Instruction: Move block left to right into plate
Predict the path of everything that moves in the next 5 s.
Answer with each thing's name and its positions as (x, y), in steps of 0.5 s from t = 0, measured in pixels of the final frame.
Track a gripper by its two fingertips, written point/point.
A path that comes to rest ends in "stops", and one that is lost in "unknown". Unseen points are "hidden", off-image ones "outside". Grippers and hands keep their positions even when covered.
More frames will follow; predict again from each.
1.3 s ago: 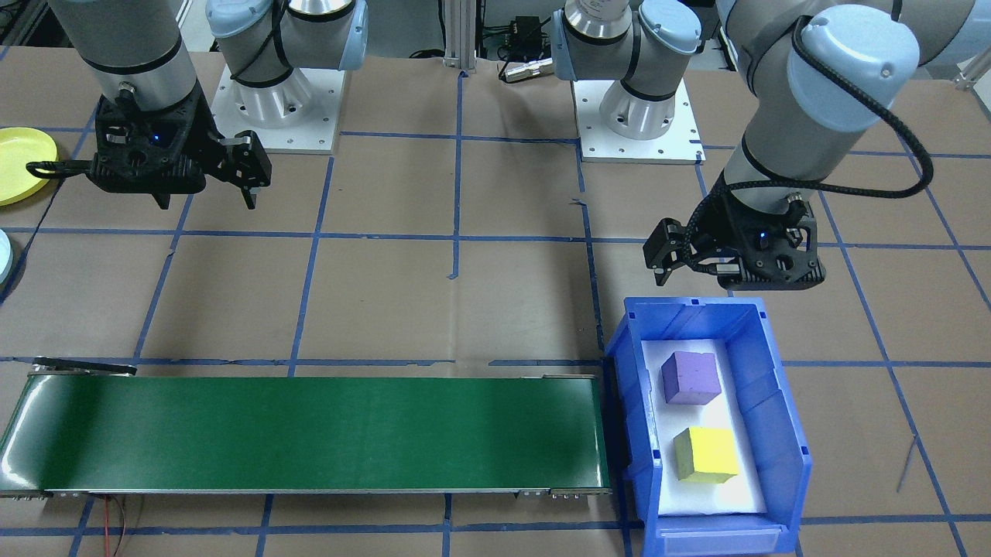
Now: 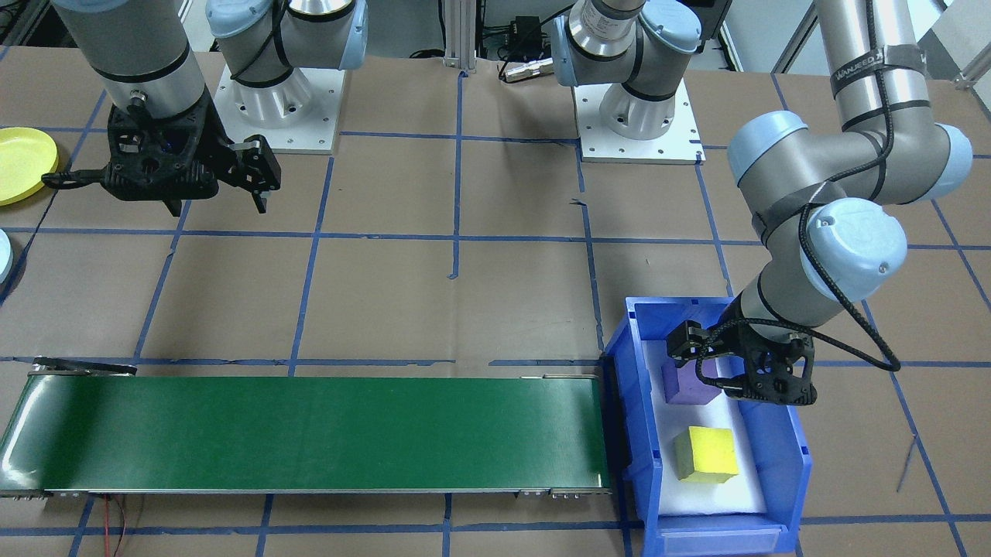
purple block: (691, 378) (701, 375) (710, 373) (720, 370) (659, 391) (588, 416) (550, 428) (529, 430) (505, 430) (481, 430) (457, 430)
robot's left gripper: (744, 369)/(680, 363) (721, 379)/(674, 375) (705, 381)/(684, 379) (740, 368)/(716, 366) (671, 353)/(645, 352) (597, 409)/(553, 406) (600, 415)/(532, 410) (652, 383)/(578, 380) (730, 432)/(660, 426) (750, 465)/(690, 460) (720, 460)/(696, 458)
robot's right gripper: (261, 207)/(182, 211) (271, 206)/(193, 212) (270, 212)/(192, 218) (255, 223)/(176, 227) (246, 229)/(168, 233) (246, 230)/(168, 233) (246, 230)/(169, 234) (250, 231)/(174, 235) (274, 279)/(203, 281) (302, 353)/(238, 351) (346, 387)/(287, 381)

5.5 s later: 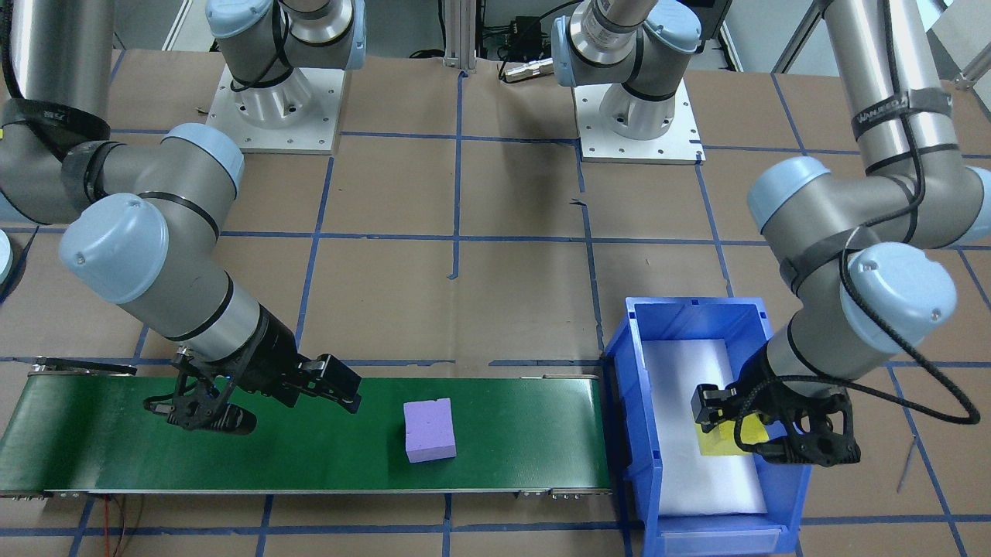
purple block: (429, 430) (406, 430) (381, 431) (354, 432) (321, 435) (304, 436) hidden hidden hidden hidden hidden
yellow block: (728, 429) (653, 386) (604, 402) (563, 422) (540, 422) (517, 422) (492, 422) (467, 422) (443, 422) (418, 422) (394, 422)
robot's left gripper: (735, 429)/(710, 429) (667, 376)/(640, 377) (604, 407)/(558, 407) (605, 415)/(541, 414) (640, 351)/(568, 351) (724, 222)/(645, 222) (758, 168)/(677, 166) (742, 158)/(664, 154) (745, 150)/(666, 146) stops
robot's right gripper: (356, 405)/(298, 399) (364, 406)/(306, 400) (372, 415)/(315, 411) (376, 428)/(319, 425) (368, 432)/(331, 430) (266, 443)/(229, 451) (17, 375)/outside outside outside outside (54, 308)/outside

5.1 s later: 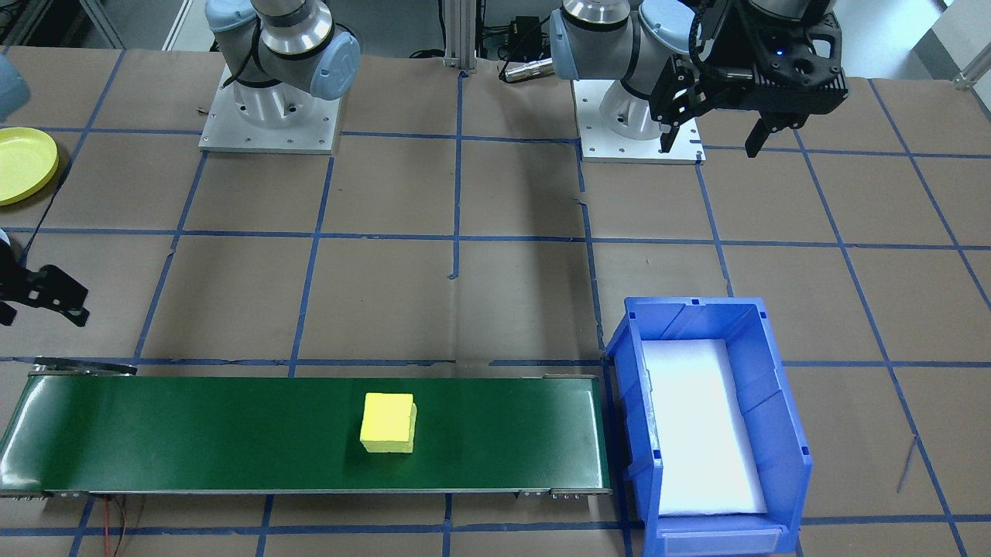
yellow block: (389, 422) (363, 422) (338, 422) (315, 422) (273, 419) (220, 414) (166, 408) hidden hidden hidden hidden
robot's right gripper: (83, 321)/(16, 320) (207, 362)/(147, 357) (276, 383)/(222, 377) (295, 399)/(245, 393) (303, 424)/(255, 418) (295, 435)/(275, 432) (214, 421)/(190, 423) (56, 354)/(29, 357) outside outside (9, 153)/outside

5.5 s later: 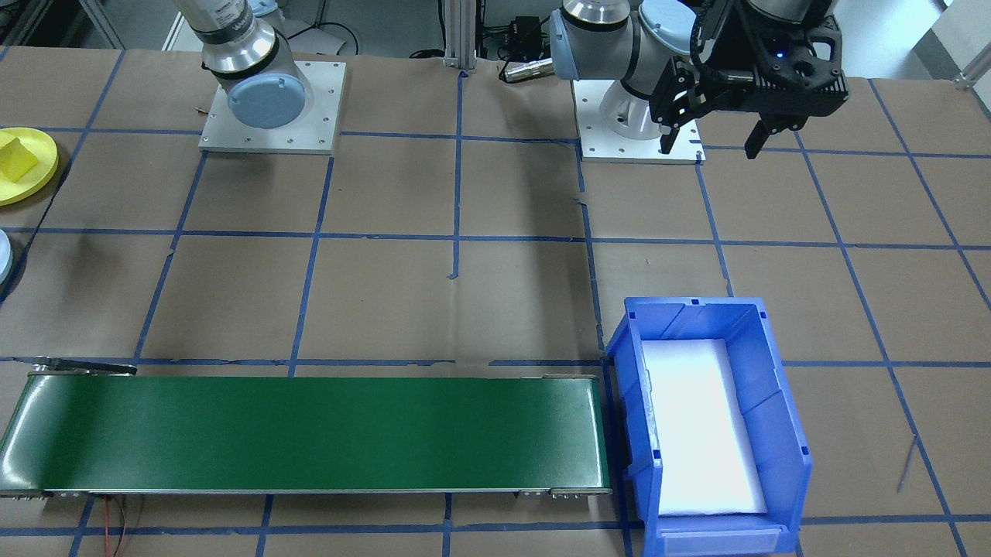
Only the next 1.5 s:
robot's right gripper: outside (19, 236)/outside (149, 250)/(73, 242) (232, 235)/(157, 226)

